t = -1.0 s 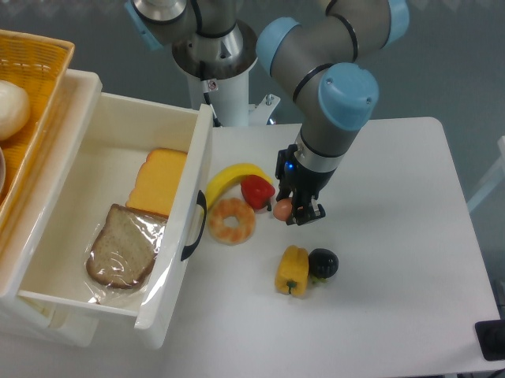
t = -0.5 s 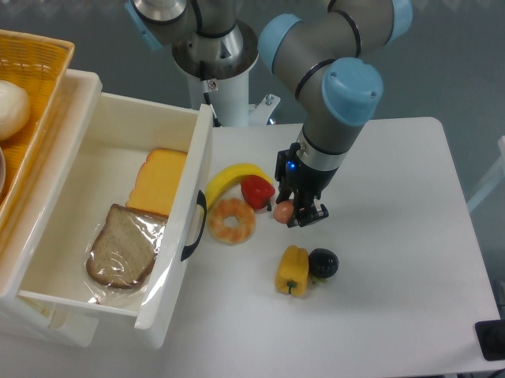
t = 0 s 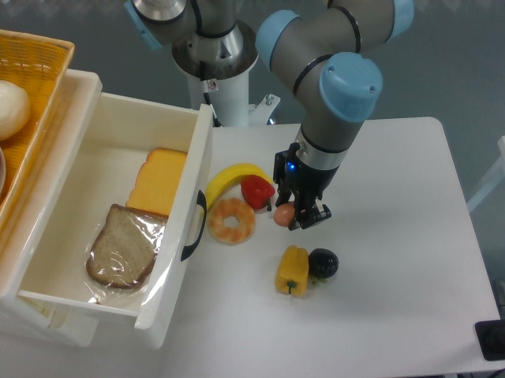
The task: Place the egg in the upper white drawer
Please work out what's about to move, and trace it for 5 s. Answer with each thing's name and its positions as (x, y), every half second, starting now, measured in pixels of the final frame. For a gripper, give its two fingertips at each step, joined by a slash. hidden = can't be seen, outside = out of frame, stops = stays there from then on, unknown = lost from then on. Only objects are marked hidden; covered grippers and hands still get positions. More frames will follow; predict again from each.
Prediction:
brown egg: (285, 215) (282, 220) (269, 202) (231, 188) (166, 183) (129, 181) (130, 182) (131, 186) (131, 188) stops
gripper: (289, 220)/(285, 213) (285, 228)/(279, 221) (272, 208)/(265, 203) (238, 196)/(230, 190) (165, 192)/(159, 185) (131, 188)/(128, 181) (133, 188)/(131, 180) (129, 193)/(128, 185) (130, 195)/(129, 187) stops

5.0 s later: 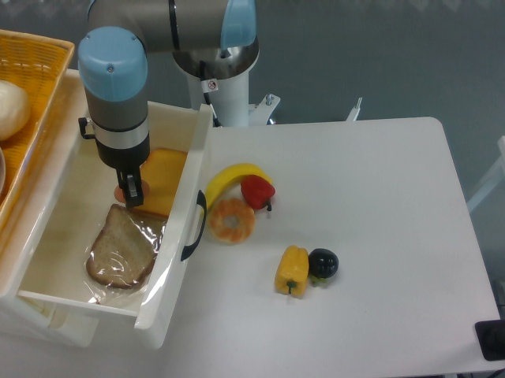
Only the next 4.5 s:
brown egg: (132, 191) (130, 192) (130, 193) (130, 194) (132, 199) (175, 159) (176, 154) stops
gripper: (131, 199)/(129, 190) (129, 200)/(127, 190) (130, 203)/(126, 188) (131, 206)/(126, 187) (131, 208)/(125, 181) (131, 211)/(123, 177) (135, 210)/(125, 169) (154, 189)/(136, 150) (201, 172)/(161, 141) (237, 212)/(196, 184)

